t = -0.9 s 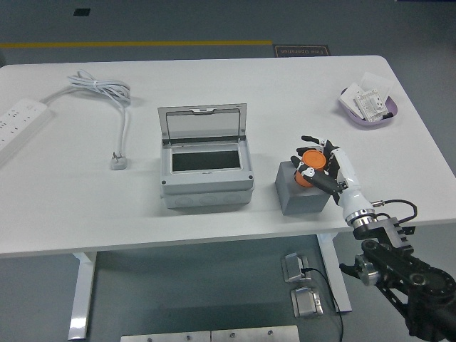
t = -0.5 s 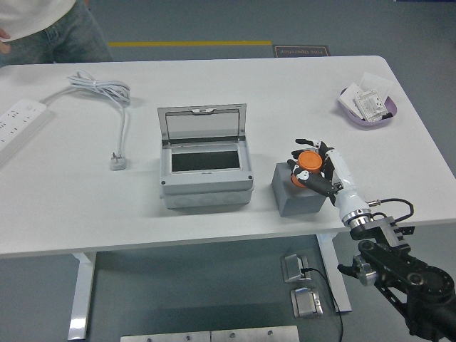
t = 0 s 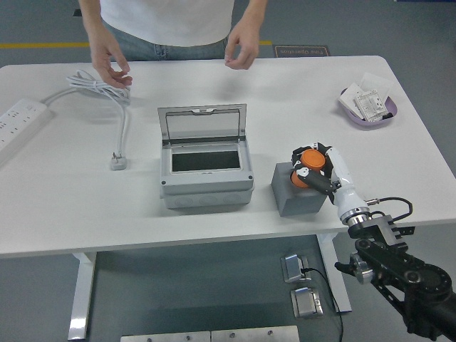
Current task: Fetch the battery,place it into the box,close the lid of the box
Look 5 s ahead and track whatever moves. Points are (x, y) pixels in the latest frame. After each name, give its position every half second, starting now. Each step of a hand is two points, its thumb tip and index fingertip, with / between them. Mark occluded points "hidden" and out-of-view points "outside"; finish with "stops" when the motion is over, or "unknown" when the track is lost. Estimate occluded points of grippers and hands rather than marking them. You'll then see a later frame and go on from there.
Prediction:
orange cylindrical battery: (309, 168) (310, 167) (310, 160) (260, 142) (224, 137) (214, 148) (218, 149) (219, 152) hidden hidden hidden
white and black robot hand: (296, 166)/(294, 152) (297, 161)/(295, 148) (296, 150)/(294, 139) (239, 138)/(234, 129) (201, 142)/(196, 133) (191, 155)/(186, 147) (195, 155)/(190, 147) (196, 158)/(190, 150) (194, 153)/(186, 133) (192, 128)/(184, 97) (199, 109)/(193, 78)
human hand on the left: (128, 70)/(129, 85) (160, 117)/(151, 136) (173, 135)/(160, 154) stops
human hand on the right: (228, 60)/(229, 66) (231, 110)/(243, 123) (233, 130)/(249, 146) stops

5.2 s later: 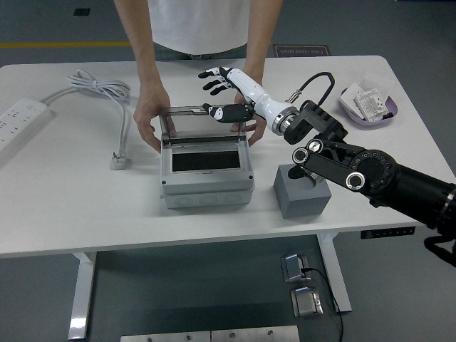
transparent hinged box lid: (203, 123) (202, 125) (203, 135) (205, 155) stops
white and black robot hand: (204, 105)/(199, 76) (201, 121)/(196, 94) (205, 144)/(199, 118) (212, 158)/(199, 140) (255, 140)/(250, 120) (324, 123)/(320, 98) (378, 132)/(378, 107) (378, 144)/(375, 118) (377, 136)/(369, 111) (367, 131)/(361, 110) (366, 129)/(362, 110)

